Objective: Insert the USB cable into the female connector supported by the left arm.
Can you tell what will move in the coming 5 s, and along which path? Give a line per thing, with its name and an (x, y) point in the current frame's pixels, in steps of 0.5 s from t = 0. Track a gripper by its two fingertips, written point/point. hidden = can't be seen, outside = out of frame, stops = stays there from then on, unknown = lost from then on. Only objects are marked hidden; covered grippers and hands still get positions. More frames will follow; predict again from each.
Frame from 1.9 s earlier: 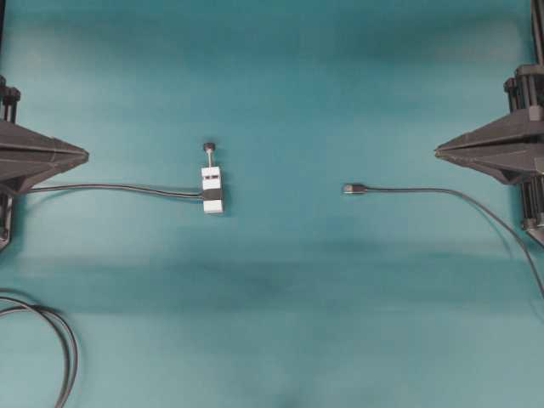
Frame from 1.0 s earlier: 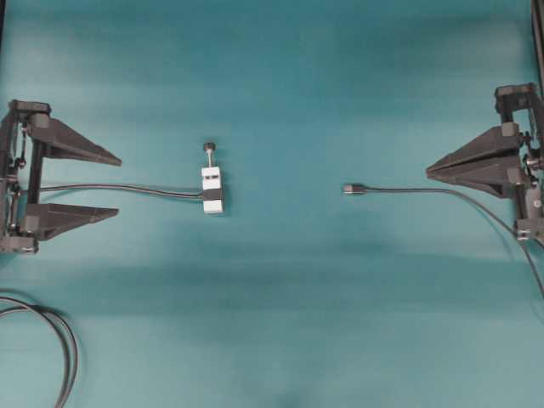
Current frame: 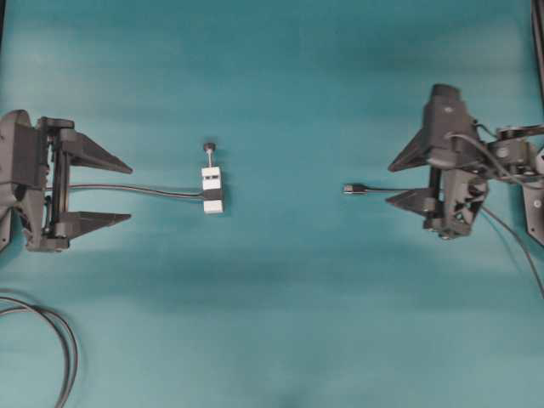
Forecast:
robot's left gripper: (132, 164)/(128, 224) (138, 161)/(134, 221) (139, 161)/(136, 221) (138, 162)/(135, 221) (135, 164)/(131, 222) (136, 163)/(134, 221) (163, 167)/(160, 222) (176, 163)/(176, 216) (189, 159)/(190, 212) (191, 158)/(193, 211) (194, 157)/(196, 210)
robot's right gripper: (384, 204)/(389, 161) (370, 207)/(374, 169) (357, 200)/(360, 170) (356, 199)/(359, 170) (353, 197)/(353, 183) (350, 201)/(348, 187) (324, 191)/(323, 176) (297, 189)/(296, 174) (270, 193)/(270, 178) (252, 192)/(250, 177) (246, 193)/(245, 178)

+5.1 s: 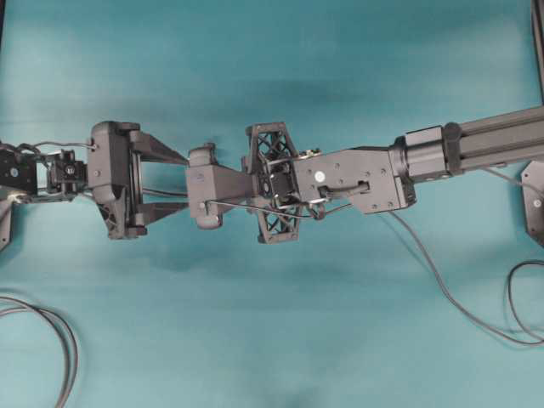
robot's left gripper: (194, 156)/(197, 209) (195, 156)/(197, 209) (200, 163)/(202, 215) (202, 164)/(204, 215) (205, 163)/(206, 215) (208, 164)/(209, 216) (209, 165)/(211, 216) stops
robot's right gripper: (246, 193)/(244, 179) (240, 198)/(239, 183) (240, 198)/(239, 183) (236, 198)/(235, 183) (231, 198)/(230, 183) (231, 199)/(229, 184) (230, 199)/(228, 184) (226, 199)/(225, 184) (214, 200)/(212, 185) (213, 200)/(211, 185) (224, 211)/(220, 169)

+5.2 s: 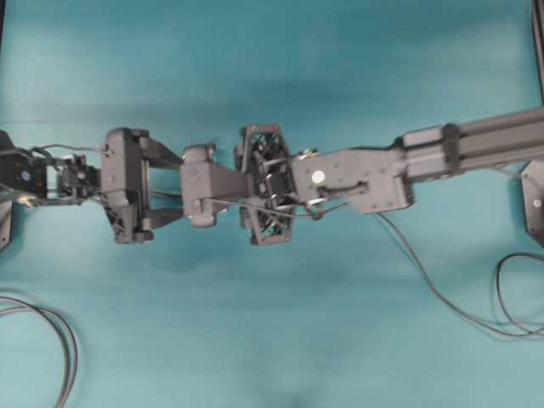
robot's left gripper: (201, 164)/(202, 217) (177, 162)/(177, 216) (136, 155)/(136, 212) (97, 149)/(96, 209) (97, 148)/(96, 208) (87, 133)/(87, 198) (74, 130)/(74, 195) (84, 143)/(83, 204) (85, 150)/(85, 209) (84, 155)/(83, 213) (83, 155)/(81, 213)
robot's right gripper: (237, 208)/(233, 167) (278, 203)/(279, 158) (313, 214)/(314, 168) (362, 194)/(363, 148) (378, 179)/(378, 132) (438, 180)/(438, 131) (444, 184)/(446, 137) (445, 184)/(448, 139) (448, 187)/(451, 143) (450, 196)/(450, 152) (450, 198)/(450, 154)

